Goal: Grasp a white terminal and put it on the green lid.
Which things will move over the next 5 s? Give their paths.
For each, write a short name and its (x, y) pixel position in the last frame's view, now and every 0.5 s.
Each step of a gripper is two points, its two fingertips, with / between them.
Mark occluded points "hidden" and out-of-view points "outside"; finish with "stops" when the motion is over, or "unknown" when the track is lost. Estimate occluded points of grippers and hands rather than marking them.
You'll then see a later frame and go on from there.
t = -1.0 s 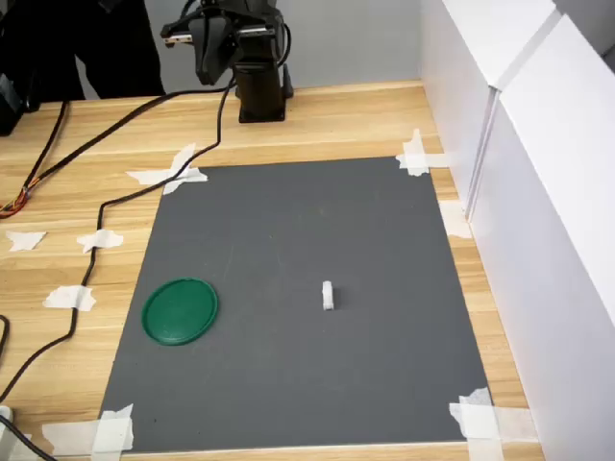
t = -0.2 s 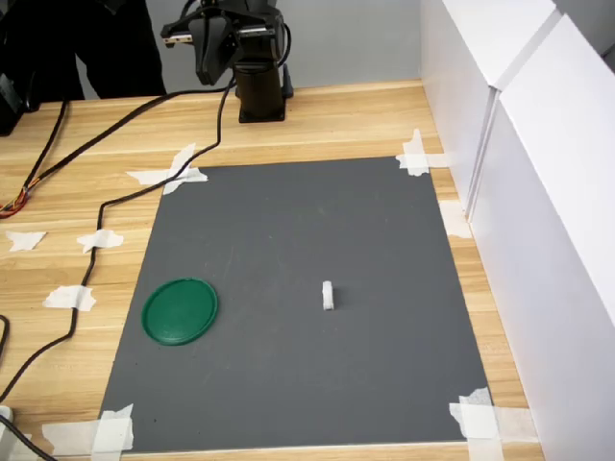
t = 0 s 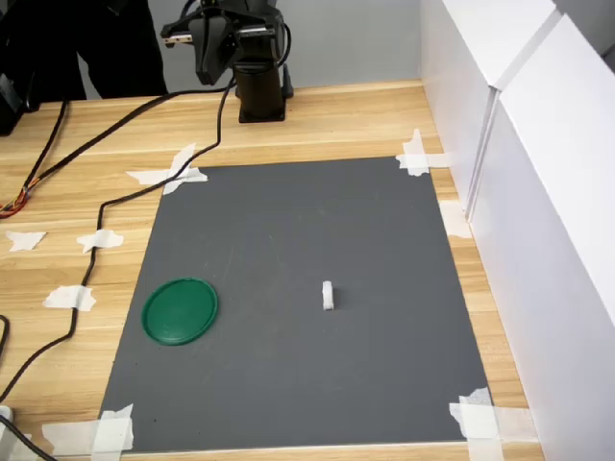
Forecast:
gripper: (210, 87)/(210, 87) (207, 86)/(207, 86) (208, 123)/(208, 123) (211, 170)/(207, 170) (245, 193)/(191, 206) (253, 221)/(191, 236) (319, 215)/(259, 239) (352, 241)/(295, 262) (357, 278)/(301, 293) (360, 291)/(304, 303) (348, 295)/(310, 302)

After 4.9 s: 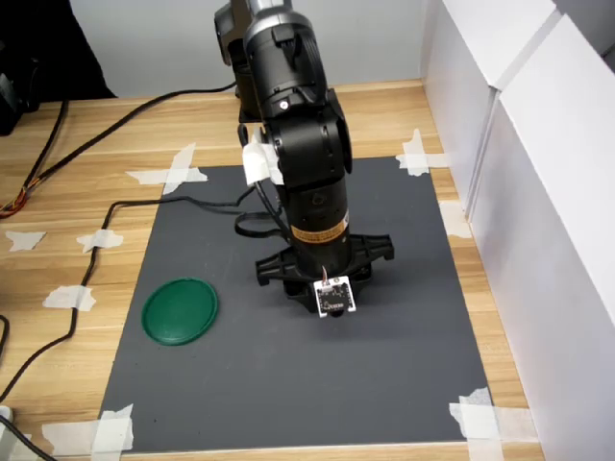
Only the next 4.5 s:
gripper: (355, 293)/(308, 303) (319, 302)/(310, 304) (312, 280)/(302, 282) (203, 272)/(193, 273) (185, 285)/(176, 286) (192, 299)/(164, 303) (165, 284)/(115, 289) (121, 120)/(121, 120) (195, 65)/(195, 65) (206, 81)/(206, 81)

